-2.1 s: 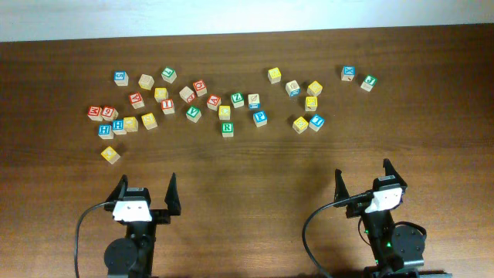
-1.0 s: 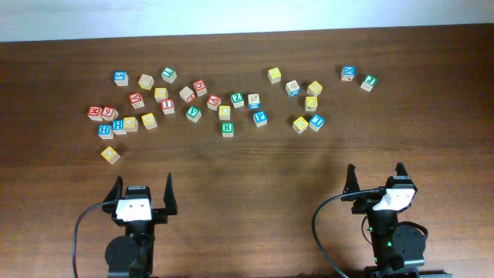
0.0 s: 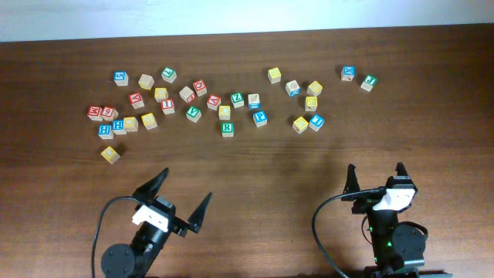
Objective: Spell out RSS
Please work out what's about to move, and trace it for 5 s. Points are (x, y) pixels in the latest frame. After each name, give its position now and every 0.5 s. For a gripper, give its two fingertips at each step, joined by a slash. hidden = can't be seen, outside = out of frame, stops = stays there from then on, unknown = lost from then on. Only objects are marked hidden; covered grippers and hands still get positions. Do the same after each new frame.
green R letter block: (227, 130) (227, 130) (227, 130) (227, 130) (227, 130) (227, 130) (227, 130) (228, 130) (227, 138) (225, 146) (225, 147)
robot's left gripper: (168, 171)/(206, 192) (147, 155)/(197, 185) (165, 118)/(206, 133) (188, 120)/(226, 116) (205, 134)/(239, 128) (215, 129)/(240, 127) (219, 130)/(237, 129) (222, 128)/(232, 127) (220, 142)/(229, 141) (203, 142)/(238, 139) (216, 146)/(232, 144)

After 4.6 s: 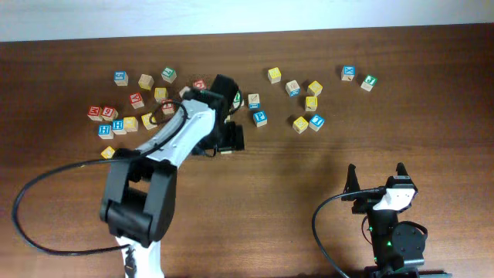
green R letter block: (225, 146) (225, 148) (224, 149) hidden hidden hidden hidden hidden (220, 182) stops
robot's left gripper: (205, 150)/(236, 146) (217, 148)/(232, 147) (219, 150)/(226, 149) (212, 148)/(219, 147) (216, 176)/(224, 175) (216, 183)/(225, 182) (210, 184)/(219, 183) (209, 182)/(228, 181) (170, 125)/(209, 113) (106, 130)/(141, 104) (93, 129)/(125, 102)

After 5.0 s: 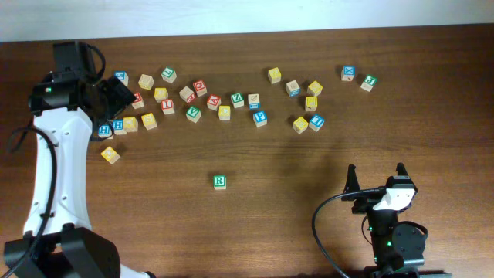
yellow S letter block: (149, 121) (149, 121) (149, 121) (149, 121) hidden (151, 121) (152, 114) (207, 145) hidden hidden (236, 181)
robot's left gripper: (92, 125)/(124, 98) (105, 92)/(139, 73) (136, 114)/(163, 101) (142, 125)/(163, 116) (137, 124)/(158, 115) (140, 122)/(154, 116) (145, 117)/(151, 115) (199, 135)/(205, 133) (230, 173)/(237, 173) (232, 177)/(239, 176) (230, 174)/(244, 174)

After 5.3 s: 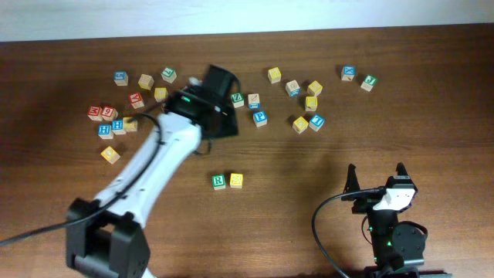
yellow S letter block: (314, 89) (314, 89) (314, 89) (314, 89) (314, 89) hidden hidden (266, 168) (265, 172) (263, 178) (260, 184)
robot's left gripper: (197, 130)/(227, 124) (73, 169)/(102, 136) (74, 169)/(103, 136) (74, 169)/(103, 136) (74, 169)/(103, 136) (74, 169)/(103, 136) (74, 169)/(103, 136) (74, 169)/(103, 136) (74, 169)/(103, 136) (74, 170)/(103, 136) (73, 162)/(101, 129)
robot's right gripper: (351, 166)/(392, 166) (310, 193)/(340, 167) (336, 162)/(383, 126) (311, 72)/(343, 63) (300, 84)/(326, 72) (309, 90)/(324, 82) (314, 90)/(321, 88) (278, 140)/(284, 137) (253, 182)/(261, 180) (255, 156)/(267, 154) (347, 99)/(375, 102)

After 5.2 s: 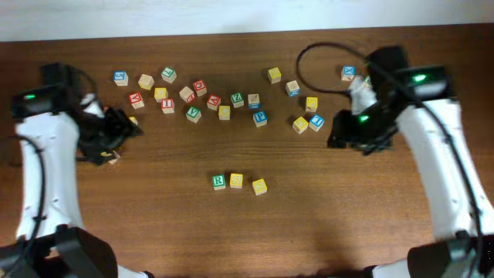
green R letter block: (218, 182) (218, 182) (218, 182) (221, 182) (224, 182) (228, 182) (232, 182) (235, 183) stops
yellow S letter block: (236, 181) (236, 181) (236, 181) (237, 181) (239, 181) (240, 181) (243, 181) (247, 181) stops
robot's left gripper: (116, 152)/(137, 133) (184, 175)/(184, 175) (183, 174)/(183, 174) (183, 176)/(183, 176) (188, 179)/(188, 179) (213, 180)/(213, 180) (221, 181)/(221, 181) (226, 182)/(226, 182) (228, 183)/(228, 183) (228, 183)/(228, 183) (226, 207)/(226, 207)
robot's right gripper: (328, 147)/(347, 149) (269, 196)/(269, 196) (261, 194)/(261, 194) (249, 195)/(249, 195) (275, 178)/(275, 178) (274, 180)/(274, 180) (272, 179)/(272, 179) (275, 181)/(275, 181) (270, 181)/(270, 181) (269, 182)/(270, 182) (296, 181)/(298, 181)

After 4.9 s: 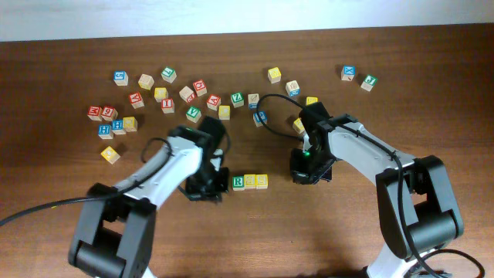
robot's left gripper: (215, 199)/(215, 199) (237, 203)/(237, 203) (237, 195)/(237, 195) (219, 189)/(219, 189) (169, 183)/(169, 183) (169, 183)/(169, 183) (169, 183)/(169, 183) (169, 184)/(169, 184) (212, 187)/(212, 187) (226, 184)/(226, 184) (211, 181)/(211, 181)
robot's right gripper: (295, 181)/(297, 182) (300, 179)/(302, 180) (300, 179)/(303, 180) (282, 203)/(282, 203) (263, 198)/(264, 198) (262, 196)/(263, 196) (261, 195)/(261, 195) (258, 205)/(259, 205) (286, 177)/(286, 177) (267, 181)/(267, 181) (289, 176)/(290, 176)

